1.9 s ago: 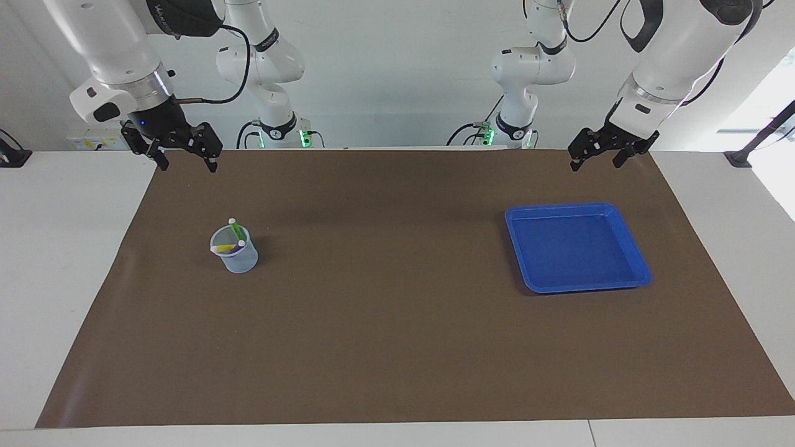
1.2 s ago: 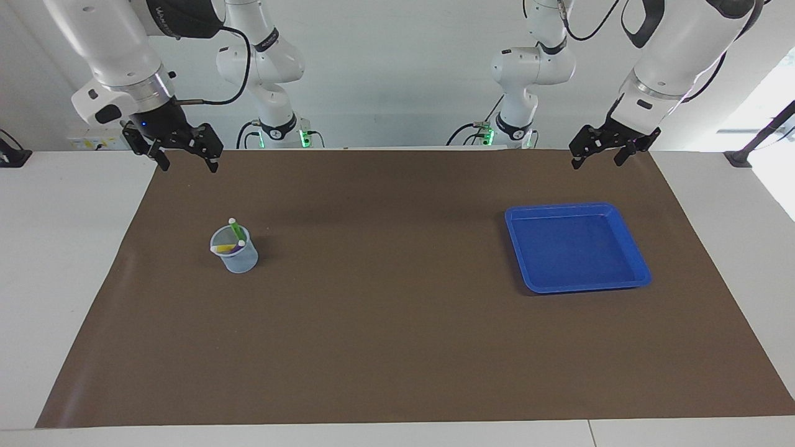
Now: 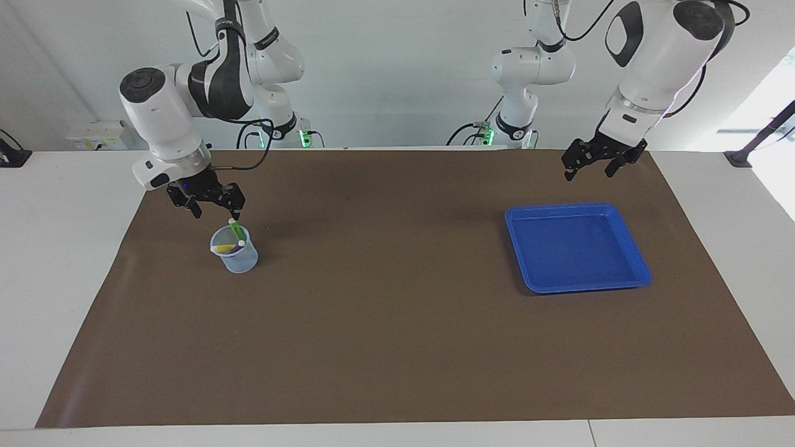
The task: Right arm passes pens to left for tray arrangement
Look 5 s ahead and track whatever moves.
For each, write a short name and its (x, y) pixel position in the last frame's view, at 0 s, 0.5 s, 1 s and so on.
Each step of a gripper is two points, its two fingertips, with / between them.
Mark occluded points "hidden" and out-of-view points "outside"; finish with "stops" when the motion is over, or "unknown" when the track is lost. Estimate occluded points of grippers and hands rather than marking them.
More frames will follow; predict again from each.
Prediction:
green pen: (241, 241) (241, 241) (241, 241) (242, 242) (228, 223) (255, 207) (350, 213) (422, 199) (467, 186) (476, 178) (483, 173)
robot's left gripper: (570, 179)/(607, 175) (560, 202)/(593, 198) (560, 205)/(593, 200) (562, 208)/(595, 203) (568, 209)/(600, 203) (567, 210)/(599, 204) (565, 213)/(594, 202) (522, 209)/(542, 192) (526, 198)/(523, 172) (523, 196)/(508, 166) (522, 198)/(503, 167)
robot's right gripper: (201, 216)/(237, 218) (214, 225)/(245, 226) (221, 225)/(246, 226) (234, 227)/(240, 227) (216, 207)/(224, 207) (244, 193)/(250, 193) (337, 197)/(341, 198) (418, 186)/(421, 188) (452, 173)/(456, 176) (464, 163)/(467, 166) (466, 161)/(470, 164)

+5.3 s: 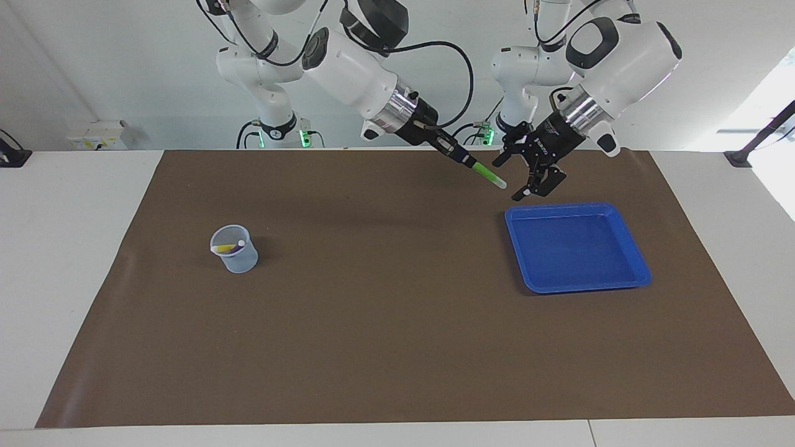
green pen: (484, 173) (484, 173) (484, 173) (484, 174) (486, 175) (484, 177) (494, 178) (525, 187) (549, 210) (567, 231) (554, 246)
robot's left gripper: (516, 198)/(497, 167) (505, 195)/(488, 167) (495, 190)/(487, 176) (493, 188)/(487, 177) (491, 185)/(488, 178) (491, 185)/(488, 179) (499, 187)/(496, 181) (532, 192)/(532, 188) (551, 217)/(555, 214) (567, 239)/(573, 238) (553, 252)/(559, 252)
robot's right gripper: (469, 160)/(472, 163) (469, 160)/(473, 163) (469, 162)/(473, 165) (469, 163)/(473, 166) (469, 163)/(473, 166) (447, 163)/(465, 174) (365, 177)/(394, 190) (283, 205)/(319, 213) (240, 225)/(277, 229) (227, 242)/(255, 242) (227, 245)/(249, 245)

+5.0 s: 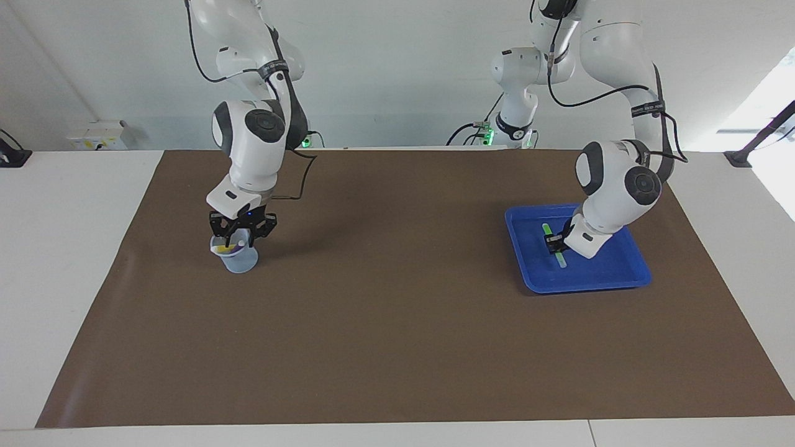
purple pen: (236, 253) (236, 253) (236, 253) (233, 249) (222, 231) (252, 215) (326, 205) (414, 202) (461, 191) (485, 173) (488, 171)
robot's left gripper: (554, 252)/(560, 251) (554, 253)/(559, 252) (546, 253)/(571, 250) (546, 253)/(576, 249) (558, 241)/(587, 234) (564, 216)/(581, 201) (564, 199)/(565, 176) (567, 182)/(553, 158) (535, 160)/(514, 137) (496, 159)/(476, 137) (503, 173)/(480, 152)
robot's right gripper: (227, 245)/(249, 245) (230, 247)/(251, 247) (234, 247)/(246, 247) (235, 247)/(242, 247) (219, 226)/(227, 226) (238, 201)/(246, 201) (305, 197)/(311, 198) (395, 198)/(398, 201) (454, 174)/(458, 177) (462, 168)/(465, 171) (464, 168)/(467, 171)

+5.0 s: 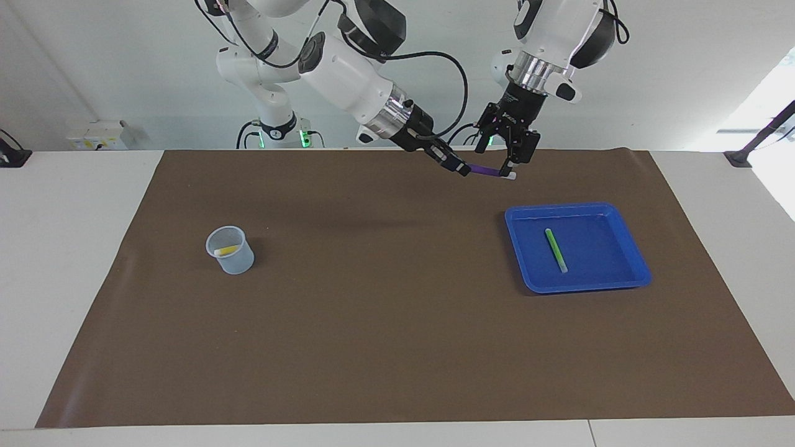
purple pen: (488, 171) (491, 169) (491, 169) (491, 169) (491, 169) (492, 169) (512, 175) (546, 188) (574, 206) (584, 228) (585, 239)
robot's left gripper: (503, 175)/(481, 154) (499, 180)/(482, 164) (498, 179)/(485, 167) (495, 177)/(489, 171) (495, 176)/(492, 172) (496, 176)/(492, 172) (510, 180)/(506, 176) (548, 195)/(546, 191) (578, 212)/(580, 209) (586, 236)/(591, 234) (584, 246)/(589, 245)
robot's right gripper: (464, 168)/(467, 171) (466, 166)/(470, 170) (466, 166)/(470, 170) (466, 166)/(470, 170) (467, 166)/(470, 170) (464, 164)/(471, 172) (433, 171)/(454, 188) (340, 191)/(369, 206) (251, 215)/(282, 226) (203, 231)/(234, 240) (204, 249)/(232, 256)

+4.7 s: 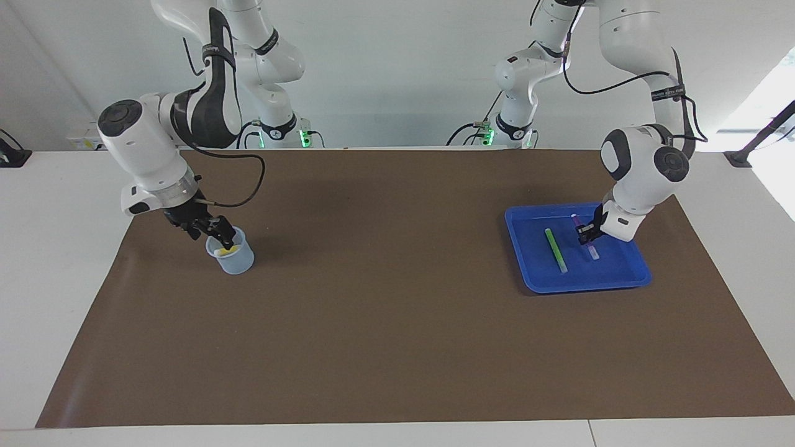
yellow pen: (230, 251) (232, 251) (234, 251) (230, 229) (257, 214) (363, 211) (432, 205) (467, 186) (479, 176) stops
robot's left gripper: (585, 243)/(590, 241) (582, 247)/(592, 244) (575, 247)/(604, 240) (583, 240)/(613, 232) (590, 217)/(613, 202) (573, 201)/(580, 179) (550, 186)/(538, 162) (542, 183)/(525, 158) (510, 176)/(488, 152) (504, 181)/(483, 158) (503, 184)/(482, 163)
robot's right gripper: (199, 239)/(229, 247) (207, 251)/(233, 257) (218, 253)/(224, 255) (213, 235)/(219, 237) (241, 213)/(248, 214) (339, 211)/(343, 213) (409, 204)/(411, 209) (444, 185)/(447, 188) (455, 175)/(458, 179) stops

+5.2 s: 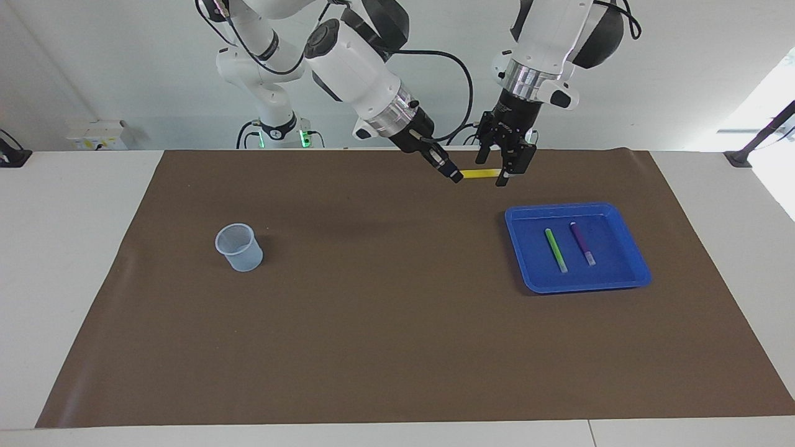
yellow pen: (482, 174) (482, 174) (482, 175) (480, 176) (496, 184) (549, 196) (587, 206) (603, 225) (605, 236) (600, 243) (600, 243)
robot's left gripper: (501, 184)/(482, 164) (494, 183)/(486, 175) (493, 182)/(489, 177) (494, 182)/(489, 178) (513, 191)/(508, 187) (565, 207)/(563, 202) (593, 217)/(596, 214) (606, 235)/(611, 234) (607, 247)/(613, 246) (602, 248)/(620, 244) (600, 248)/(628, 242)
robot's right gripper: (455, 174)/(459, 178) (455, 174)/(459, 178) (456, 176)/(459, 180) (449, 177)/(457, 185) (366, 191)/(388, 210) (246, 208)/(276, 219) (177, 214)/(216, 220) (161, 189)/(203, 196) (173, 184)/(216, 190) (171, 169)/(215, 175) (175, 164)/(219, 170)

